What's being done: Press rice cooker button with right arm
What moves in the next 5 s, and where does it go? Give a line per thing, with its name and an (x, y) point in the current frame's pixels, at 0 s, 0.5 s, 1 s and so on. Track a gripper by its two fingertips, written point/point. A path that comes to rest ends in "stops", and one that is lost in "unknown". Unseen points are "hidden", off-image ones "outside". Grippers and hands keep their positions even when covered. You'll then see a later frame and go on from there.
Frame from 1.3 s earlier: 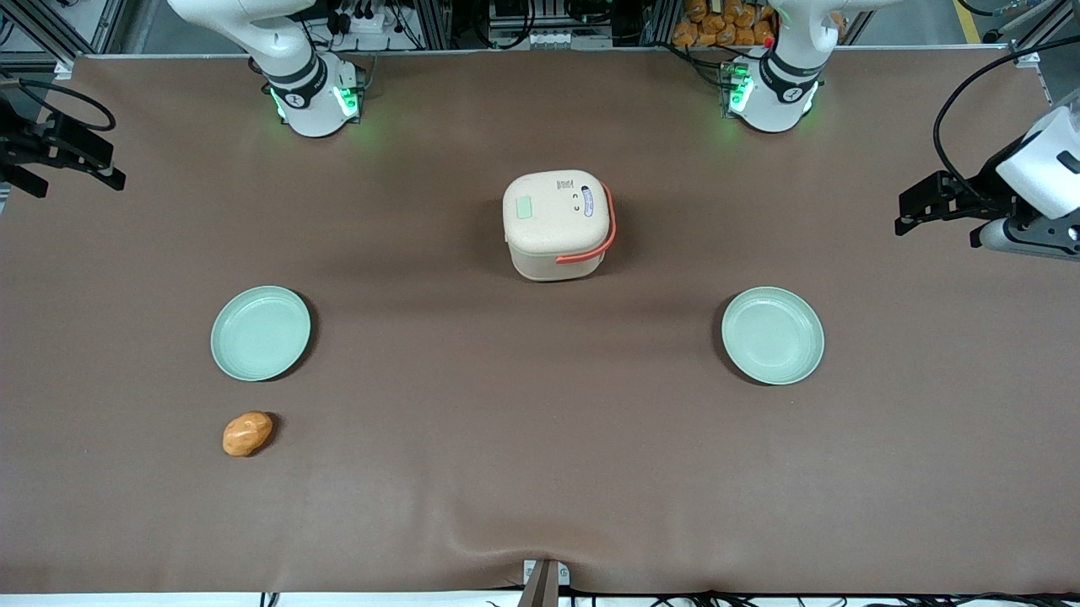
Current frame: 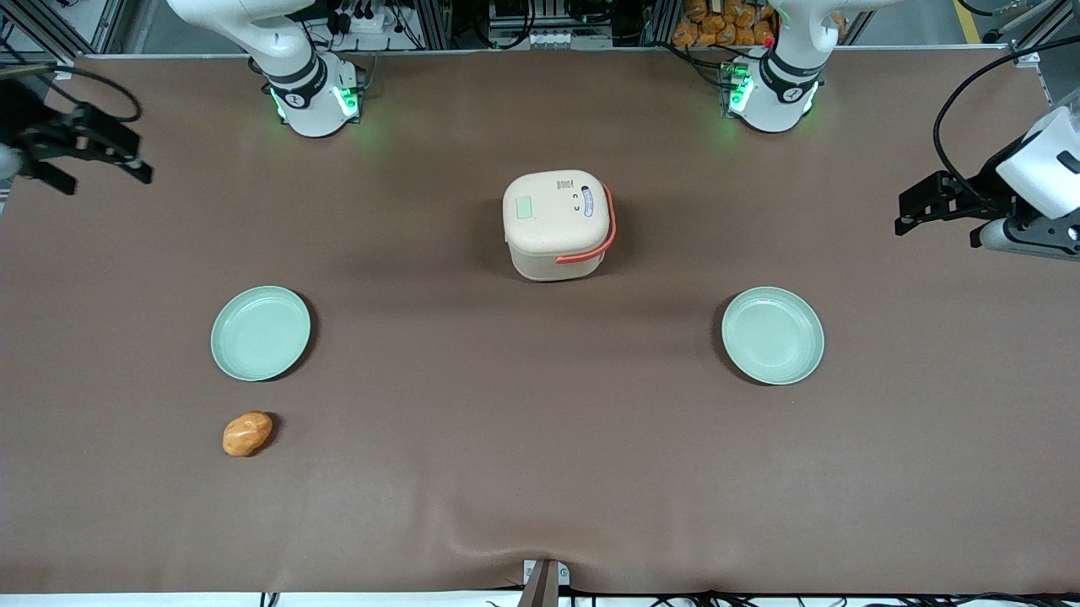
gripper: (80, 189)/(150, 178) (208, 178)/(276, 172) (337, 172)/(403, 171) (431, 177)/(472, 175) (481, 178)/(484, 178) (514, 192)/(514, 192) (521, 202)/(521, 202) (527, 204)/(528, 204) (527, 205)/(528, 205) (527, 206)/(527, 206) (518, 201)/(519, 201)

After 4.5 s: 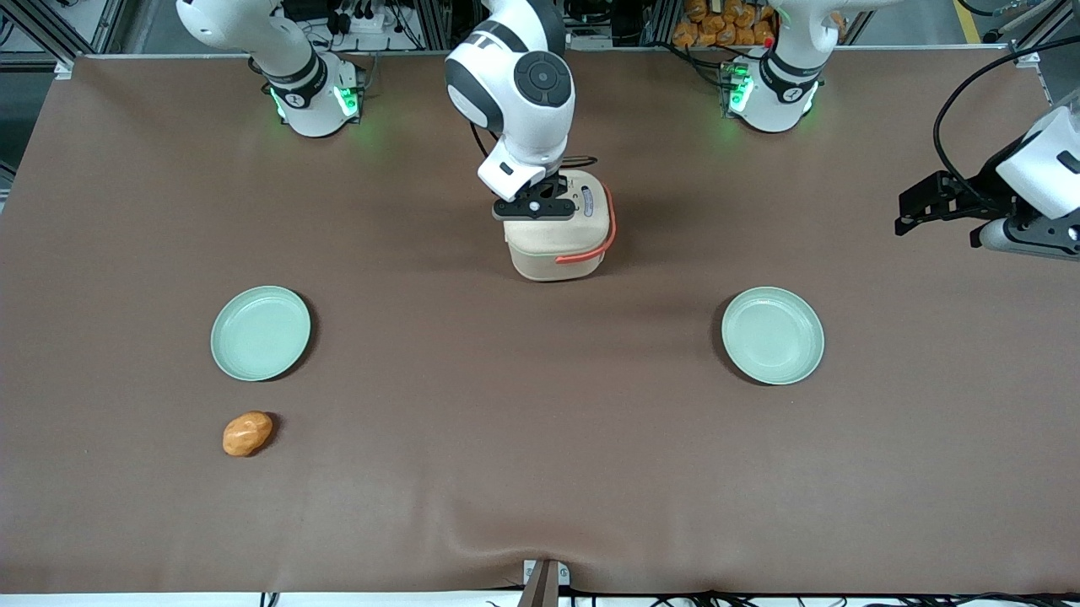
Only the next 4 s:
gripper: (527, 206)/(527, 206) (521, 203)/(521, 203) (478, 180)/(478, 180) (333, 202)/(334, 202) (160, 198)/(169, 197) (150, 199)/(163, 197) (98, 199)/(150, 191) (41, 180)/(114, 171) (36, 163)/(109, 157)

